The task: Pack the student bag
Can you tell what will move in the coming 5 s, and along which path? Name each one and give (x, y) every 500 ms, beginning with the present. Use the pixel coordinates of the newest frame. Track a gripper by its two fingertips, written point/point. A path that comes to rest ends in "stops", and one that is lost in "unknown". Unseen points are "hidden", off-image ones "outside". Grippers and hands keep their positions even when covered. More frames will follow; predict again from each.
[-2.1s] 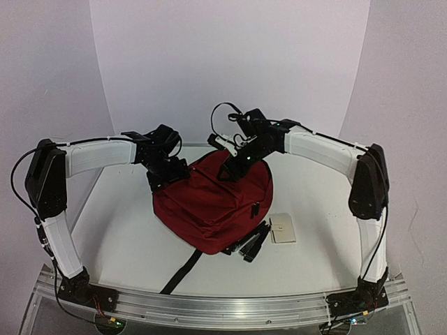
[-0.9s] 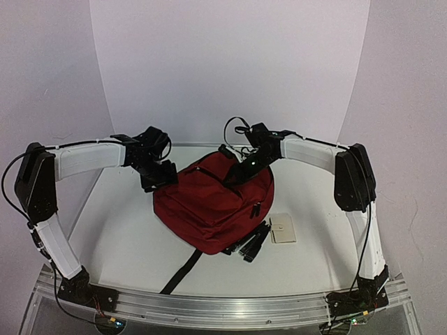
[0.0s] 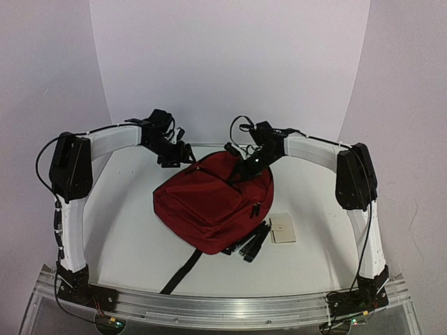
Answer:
robot's left gripper: (180, 166)/(195, 162) (191, 169)/(201, 166) (195, 171)/(199, 170) (195, 176)/(197, 175) (204, 171)/(204, 171) (219, 182)/(219, 182) (224, 191)/(224, 191) (235, 195)/(235, 195) (242, 194)/(242, 194) (240, 200)/(240, 201) (248, 206)/(250, 207)

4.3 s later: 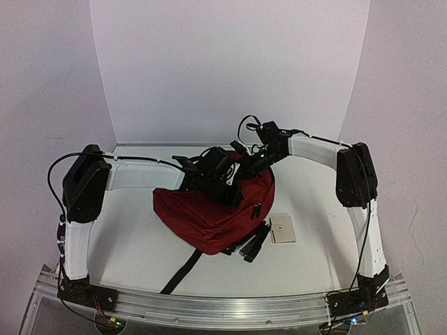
red backpack: (215, 202) (215, 202) (215, 202) (215, 202) (215, 202) (215, 202) (215, 202) (214, 201) (213, 201) (207, 199) (205, 198)
robot's left gripper: (239, 202)/(239, 202) (249, 203)/(250, 203) (229, 189)/(246, 195) (204, 185)/(223, 179) (215, 185)/(229, 180) (205, 195)/(221, 188) (205, 192)/(225, 183) (205, 195)/(212, 192) (193, 199)/(197, 197) (176, 184)/(184, 181) (179, 175)/(194, 170)
robot's right gripper: (228, 179)/(228, 179) (230, 179)/(230, 179) (230, 179)/(230, 179) (230, 179)/(230, 179) (230, 180)/(230, 180) (229, 180)/(229, 180) (230, 181)/(230, 181) (230, 181)/(230, 181) (228, 191)/(228, 191) (214, 192)/(214, 192) (214, 192)/(214, 192)

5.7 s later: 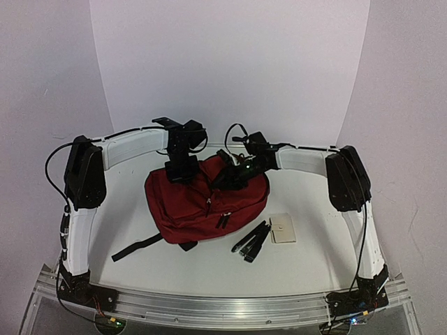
slim black pen: (249, 237) (249, 237) (249, 237) (249, 237) (249, 236) (243, 211) (232, 183) (228, 187) (230, 187) (238, 183) (232, 175)
green and silver pen: (254, 240) (254, 240) (254, 240) (254, 240) (254, 239) (245, 216) (231, 188) (225, 190) (228, 190) (234, 189) (226, 187)
thick black marker: (258, 244) (258, 244) (258, 244) (258, 244) (256, 244) (246, 222) (228, 191) (222, 193) (225, 193) (235, 192) (226, 190)
robot's left gripper: (186, 184)/(186, 184) (188, 181)/(188, 181) (189, 180)/(189, 180) (190, 179)/(190, 179) (191, 174)/(191, 174) (191, 173)/(191, 173) (192, 173)/(192, 173) stops
robot's right gripper: (213, 186)/(218, 188) (263, 196)/(258, 174) (272, 243)/(253, 223) (266, 243)/(250, 227) (263, 242)/(255, 234) (255, 225)/(251, 216) (236, 178)/(240, 172) (218, 183)/(218, 183) (228, 192)/(236, 185) (234, 198)/(242, 190) (239, 193)/(241, 192)

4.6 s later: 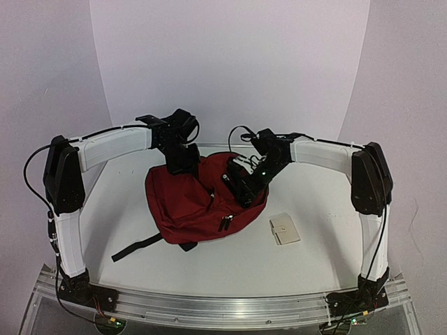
slim black pen: (240, 182) (229, 172) (218, 170) (213, 180) (216, 184) (218, 187) (217, 187) (215, 187) (212, 187) (210, 186) hidden
green and silver pen: (236, 188) (222, 186) (211, 186) (210, 191) (212, 191) (214, 191) (214, 190) (213, 190) (210, 189) (208, 187) hidden
thick black marker: (237, 192) (222, 189) (211, 189) (210, 193) (212, 193) (214, 193) (214, 193) (213, 193) (211, 192) (205, 188) (197, 186)
robot's right gripper: (237, 199)/(244, 193) (231, 180)/(233, 180) (217, 191)/(220, 192) (215, 200)/(217, 200) (213, 198)/(222, 200) (235, 203)/(245, 199) (222, 202)/(230, 195) (223, 203)/(229, 194) (224, 202)/(228, 196) (217, 192)/(220, 187) (201, 193)/(205, 189)

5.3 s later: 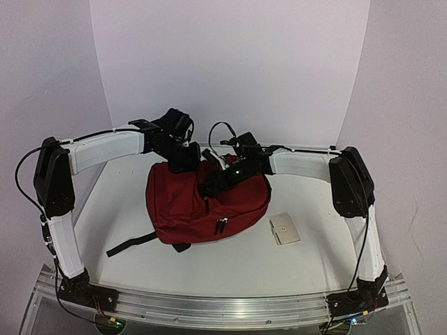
robot's right gripper: (199, 192)/(207, 190) (207, 181)/(216, 185) (199, 191)/(208, 193) (190, 195)/(199, 197) (199, 200)/(204, 200) (199, 205)/(202, 202) (194, 196)/(194, 196) (184, 193)/(186, 193) (200, 195)/(208, 193) (249, 215)/(257, 208) (260, 196)/(274, 200)

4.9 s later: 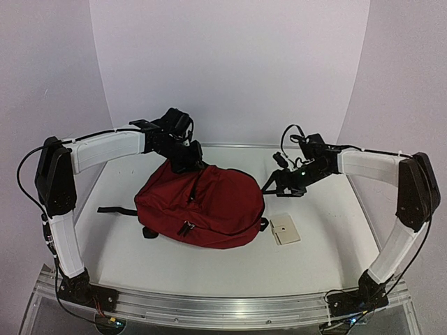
red backpack: (200, 204) (200, 205) (216, 192) (224, 196) stops
robot's left gripper: (203, 168)/(203, 168) (202, 171)/(202, 171) (198, 171)/(198, 171) (207, 171)/(207, 171) (213, 170)/(213, 170) (213, 169)/(213, 169) (213, 171)/(213, 171) (213, 168)/(214, 167) (217, 169)/(217, 169) stops
robot's right gripper: (262, 193)/(276, 196) (252, 221)/(253, 221) (267, 158)/(267, 158) (270, 172)/(282, 170) (233, 181)/(244, 174) (212, 195)/(223, 192) (211, 198)/(216, 197) (209, 188)/(224, 187) (215, 197)/(217, 197) (210, 190)/(226, 188) (212, 202)/(219, 202)

